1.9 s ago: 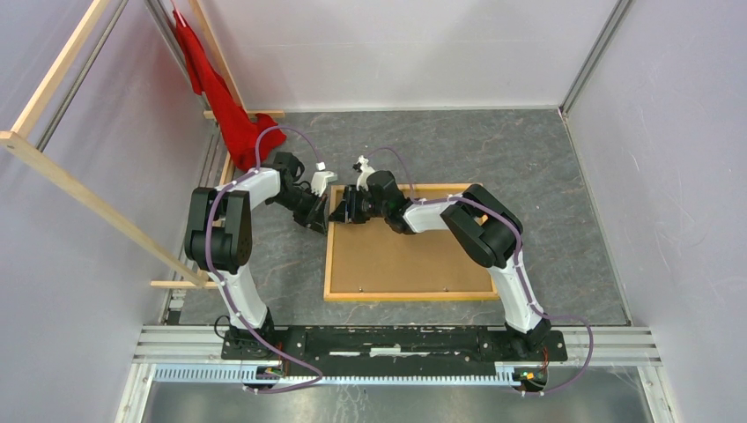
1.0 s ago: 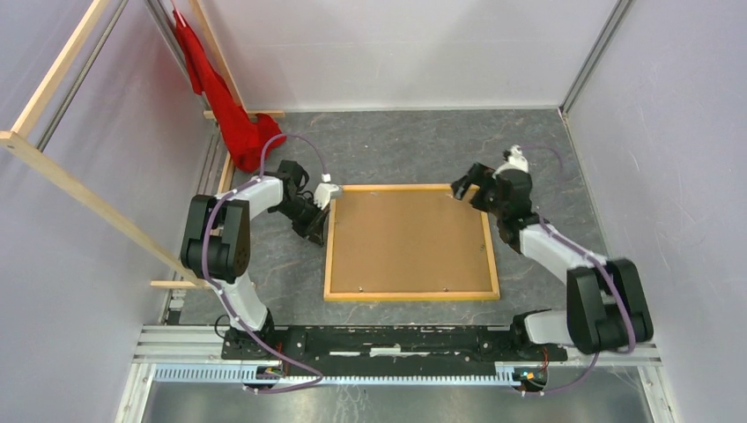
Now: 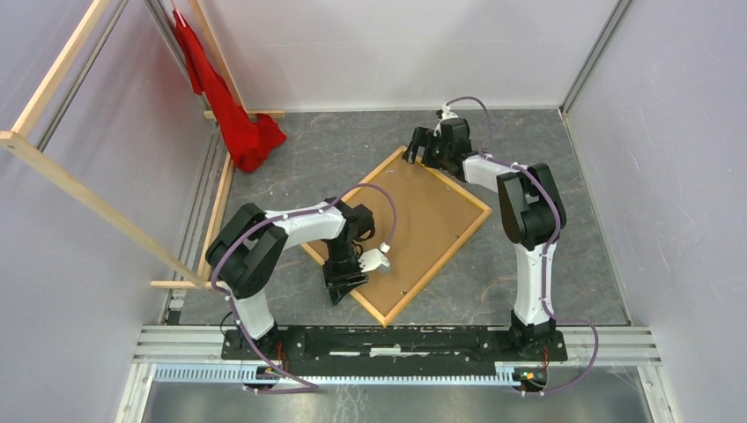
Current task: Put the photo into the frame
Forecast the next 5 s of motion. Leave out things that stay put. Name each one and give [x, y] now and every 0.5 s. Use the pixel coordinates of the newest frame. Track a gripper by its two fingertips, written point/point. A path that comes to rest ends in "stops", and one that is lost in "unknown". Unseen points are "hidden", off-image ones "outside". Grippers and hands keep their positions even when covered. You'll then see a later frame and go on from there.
robot's left gripper: [333, 292]/[335, 304] [330, 229]/[334, 242] [300, 205]/[304, 209] [318, 242]/[321, 246] [324, 244]/[329, 251] [335, 251]/[337, 254] [335, 253]/[336, 255] [334, 254]/[335, 255] [334, 254]/[335, 255] [334, 255]/[335, 256] [337, 235]/[340, 238]
robot's right gripper: [403, 157]/[427, 161] [452, 154]/[478, 164] [453, 239]/[476, 248] [451, 216]/[473, 227] [452, 192]/[474, 202] [394, 247]/[411, 247] [354, 262]/[368, 261] [344, 255]/[355, 254] [339, 253]/[349, 253] [338, 252]/[348, 252] [363, 231]/[375, 232]

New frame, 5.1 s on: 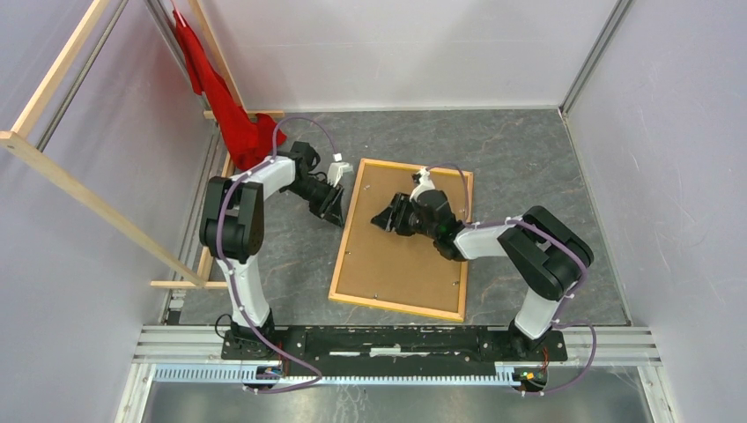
robot's right gripper: [372, 220]/[383, 222] [365, 193]/[376, 194] [358, 186]/[369, 188] [359, 184]/[370, 186] stops

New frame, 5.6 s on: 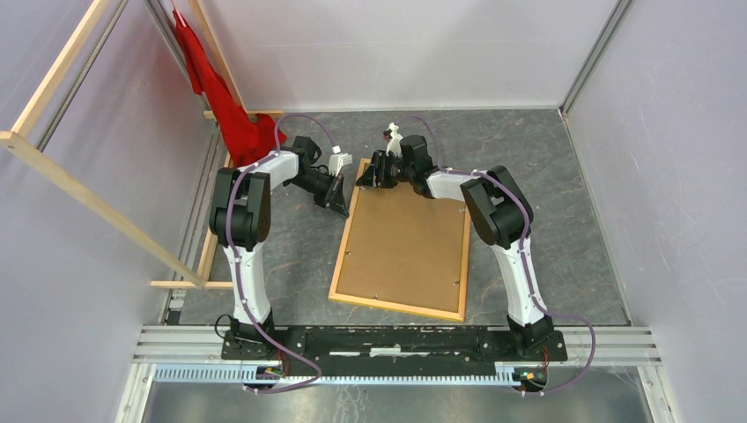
yellow wooden picture frame with photo: [407, 237] [407, 237] [407, 237] [407, 237] [407, 237] [405, 236] [394, 231] [392, 233] [392, 233] [398, 235] [418, 241]
robot's left gripper: [348, 216]/[348, 216] [348, 216]/[348, 216] [347, 216]/[348, 217] [346, 217]/[347, 217] [327, 239]/[330, 240] [338, 262]/[339, 265] [364, 298]/[365, 306] [352, 267]/[354, 279] [283, 195]/[287, 199] [307, 218]/[311, 223] [321, 246]/[325, 251]
robot's right gripper: [358, 184]/[366, 184] [356, 186]/[364, 186] [354, 185]/[361, 186] [354, 183]/[363, 183] [444, 165]/[468, 173] [439, 190]/[463, 198] [378, 168]/[400, 169] [436, 160]/[462, 166] [458, 227]/[484, 234] [454, 236]/[478, 246] [473, 197]/[500, 207]

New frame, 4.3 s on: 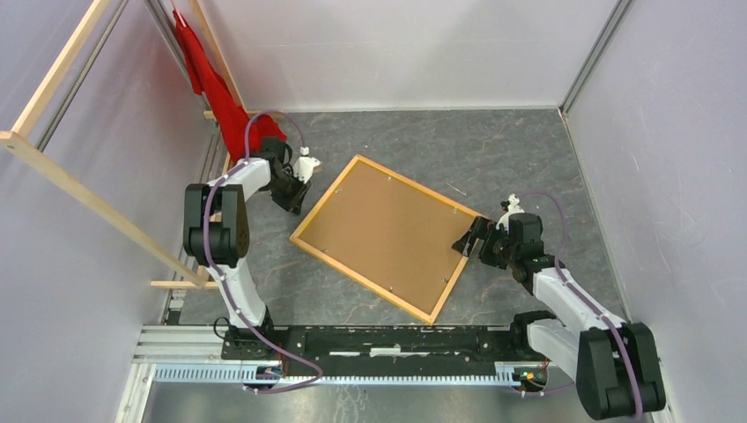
yellow wooden picture frame with photo: [392, 233] [411, 239] [418, 241] stops
robot's left gripper: [296, 210]/[300, 214] [325, 246]/[329, 252] [327, 233]/[331, 237] [332, 242]/[334, 243] [332, 241]/[334, 242] [332, 241]/[334, 242] [332, 241]/[334, 242] [332, 241]/[334, 242] [327, 234]/[331, 238] [316, 239]/[322, 249] [306, 246]/[312, 270]
robot's right gripper: [453, 245]/[477, 254] [471, 210]/[497, 221] [431, 195]/[453, 199] [364, 220]/[381, 221] [343, 225]/[354, 227] [340, 220]/[351, 221] [339, 218]/[350, 220] [338, 217]/[348, 218] [352, 224]/[368, 220] [387, 293]/[398, 273] [400, 303]/[406, 287]

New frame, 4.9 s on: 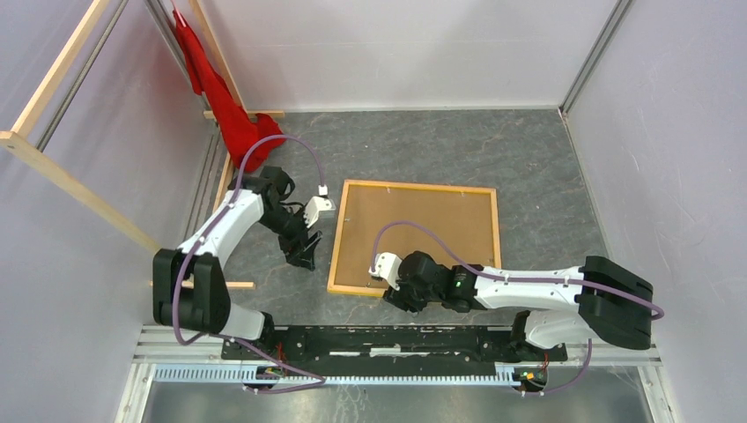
yellow wooden picture frame with photo: [418, 241] [418, 241] [425, 243] [406, 232] [404, 229] [402, 225] [401, 222] [399, 218] [400, 208] [403, 168] [447, 143]
robot's left gripper: [308, 248]/[314, 268] [306, 239]/[312, 270] [314, 240]/[316, 275] [318, 235]/[314, 267] [325, 228]/[317, 255] [327, 221]/[324, 232] [327, 214]/[324, 222] [326, 214]/[324, 222] [326, 195]/[321, 227] [297, 142]/[316, 179] [300, 134]/[327, 168]
robot's right gripper: [398, 304]/[405, 285] [402, 299]/[406, 289] [401, 291]/[401, 291] [372, 266]/[372, 266] [369, 259]/[369, 259] [366, 254]/[368, 248] [367, 258]/[380, 222] [384, 253]/[392, 227] [399, 237]/[402, 228] [394, 173]/[400, 166] [439, 111]/[445, 110]

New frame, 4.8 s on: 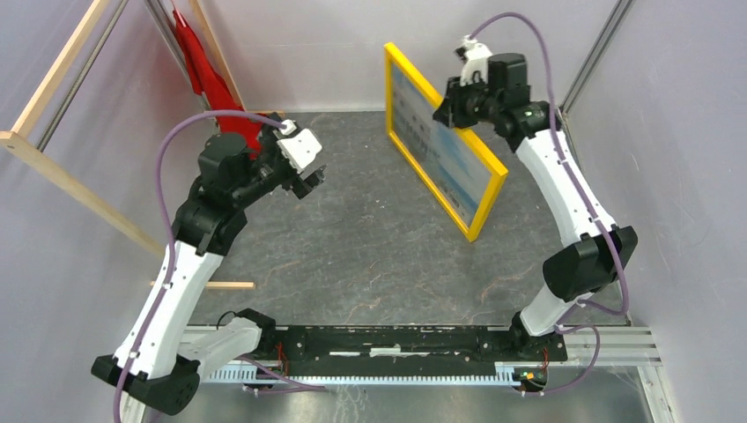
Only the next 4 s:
yellow wooden picture frame with photo: [439, 145] [465, 140] [442, 179] [416, 205] [399, 219] stops
robot's left gripper: [297, 128]/[325, 163] [308, 147]/[333, 179] [323, 160]/[345, 188] [311, 185]/[333, 209] [296, 203]/[319, 220] [283, 203]/[309, 210] [275, 209]/[304, 214] [270, 195]/[299, 199] [270, 196]/[300, 201]
robot's right gripper: [433, 116]/[439, 114] [471, 99]/[476, 101] [484, 162]/[489, 165] [456, 217]/[462, 221] [444, 217]/[463, 224] [495, 199]/[527, 207] [522, 218]/[555, 229] [517, 201]/[551, 209] [509, 205]/[543, 209]

